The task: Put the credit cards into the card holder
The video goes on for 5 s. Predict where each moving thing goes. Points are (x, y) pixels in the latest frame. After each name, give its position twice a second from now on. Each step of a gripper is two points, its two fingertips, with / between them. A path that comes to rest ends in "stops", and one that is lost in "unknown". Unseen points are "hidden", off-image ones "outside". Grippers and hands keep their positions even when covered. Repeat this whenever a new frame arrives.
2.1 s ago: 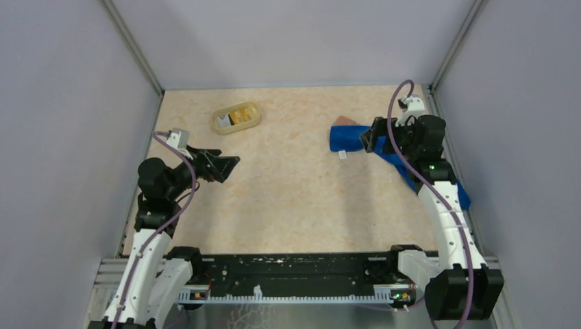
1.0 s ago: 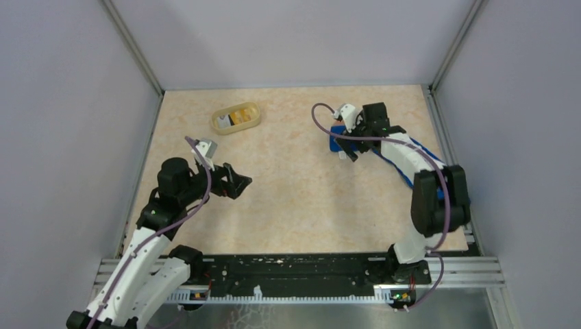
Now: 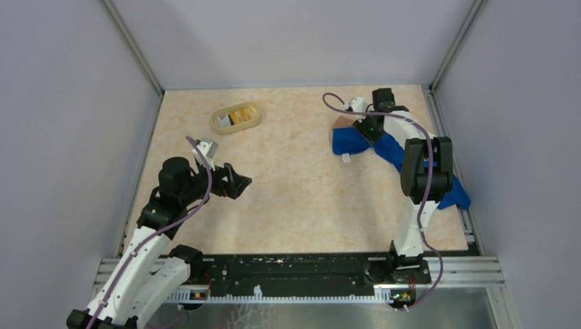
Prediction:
blue cloth: (403, 162) (412, 160) (416, 117) (403, 126) stops
brown card holder: (347, 128) (347, 128) (347, 128) (347, 128) (347, 128) (343, 134) (343, 139) (339, 145) (328, 156) (317, 171) (307, 194)
robot's left gripper: (231, 172)/(250, 179) (231, 171)/(250, 179) (231, 171)/(250, 179) (231, 171)/(250, 179) (232, 172)/(251, 180) (242, 172)/(257, 180) (282, 200)/(294, 205) (281, 191)/(295, 195) (277, 194)/(290, 199) (280, 200)/(292, 201) (273, 207)/(283, 203)
robot's right gripper: (368, 141)/(373, 135) (393, 124)/(393, 124) (411, 57)/(411, 57) (370, 120)/(388, 113) (354, 121)/(366, 117) (352, 138)/(355, 137) (337, 182)/(339, 181) (344, 135)/(358, 135) (343, 140)/(346, 140) (315, 175)/(316, 175) (307, 186)/(311, 171)

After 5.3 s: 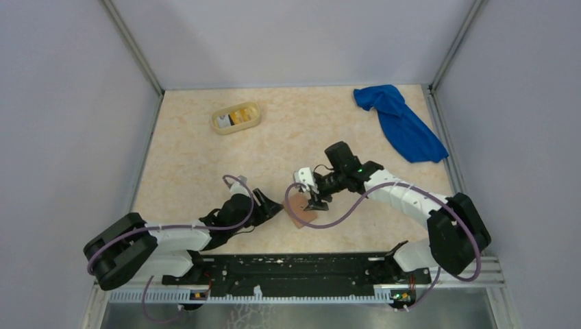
robot's left gripper: (273, 211)/(282, 205) (280, 208)/(289, 202) (285, 207)/(289, 204) (287, 204)/(289, 203) (284, 206)/(286, 205) (275, 209)/(288, 205) (277, 211)/(285, 208) stops
robot's right gripper: (303, 209)/(299, 192) (303, 214)/(301, 204) (302, 212)/(300, 205) (300, 205)/(300, 204) (302, 199)/(302, 199) (295, 196)/(295, 196) (297, 196)/(297, 195) (311, 189)/(313, 184) (303, 195)/(304, 188) (303, 206)/(306, 199) (299, 211)/(301, 206)

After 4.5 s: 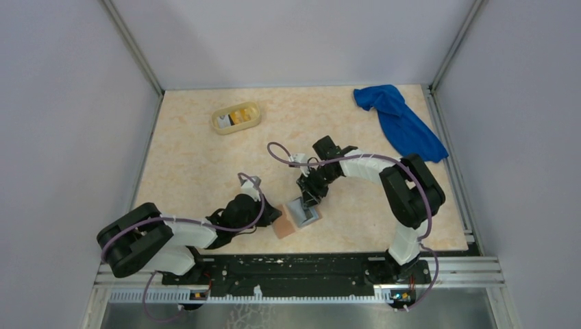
brown card holder: (295, 217) (296, 220) (297, 219) (298, 218) (304, 217) stops
robot's left gripper: (281, 212)/(281, 212) (281, 214)/(281, 214) (280, 214)/(283, 213) (270, 207)/(278, 207) (277, 212)/(281, 212) (276, 213)/(278, 213) (277, 215)/(279, 214) (278, 215)/(280, 215) (279, 216)/(281, 216) (278, 211)/(283, 211) (285, 215)/(289, 215)
robot's right gripper: (303, 208)/(306, 201) (296, 213)/(298, 208) (288, 218)/(289, 213) (300, 207)/(302, 202) (307, 205)/(310, 199) (312, 204)/(316, 195) (309, 207)/(313, 199) (310, 208)/(314, 200) (306, 210)/(309, 204) (303, 211)/(305, 205) (302, 212)/(303, 211)

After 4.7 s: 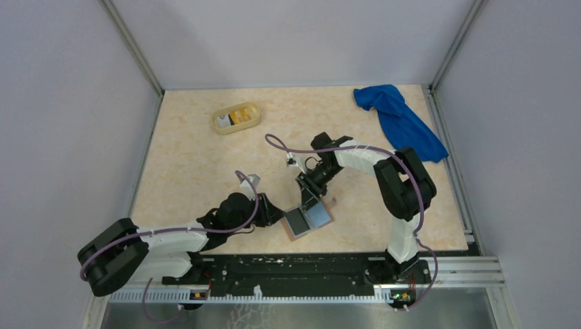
robot's left gripper: (281, 212)/(285, 212) (286, 214)/(293, 215) (287, 215)/(297, 214) (290, 212)/(300, 212) (289, 210)/(298, 209) (289, 209)/(295, 208) (290, 209)/(294, 208) (284, 209)/(290, 208) (282, 208)/(284, 208) (283, 214)/(283, 214) (294, 213)/(294, 213)

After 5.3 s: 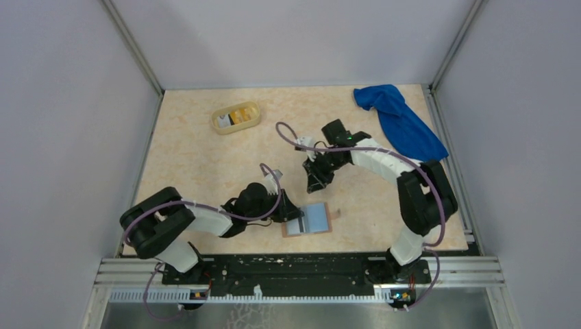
beige oval tray with cards: (236, 117) (236, 117) (236, 117) (236, 117) (236, 117) (236, 117) (237, 120) (244, 136) (252, 153) (258, 167) (258, 167)
robot's left gripper: (302, 213)/(304, 213) (310, 215)/(312, 215) (292, 193)/(300, 195) (240, 131)/(261, 130) (232, 119)/(247, 117) (235, 117)/(244, 111) (240, 118)/(247, 112) (246, 124)/(253, 120) (260, 151)/(267, 148) (256, 169)/(266, 167) (250, 172)/(261, 165)
robot's right gripper: (307, 192)/(309, 189) (311, 207)/(310, 204) (322, 215)/(322, 213) (318, 182)/(316, 174) (317, 171)/(317, 164) (318, 177)/(319, 170) stops

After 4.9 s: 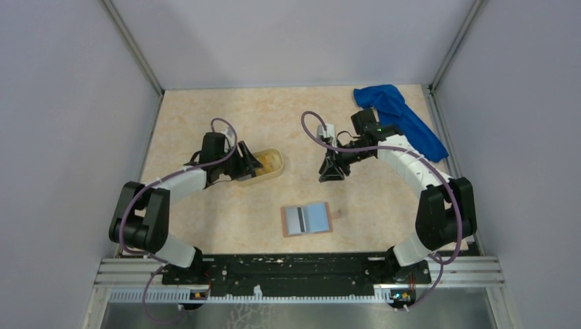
robot's left gripper: (251, 171)/(262, 165) (253, 168)/(263, 161) (258, 164)/(268, 156) (259, 162)/(269, 156) (256, 164)/(268, 157) (263, 163)/(274, 156) (267, 163)/(276, 156) (272, 161)/(277, 156) stops

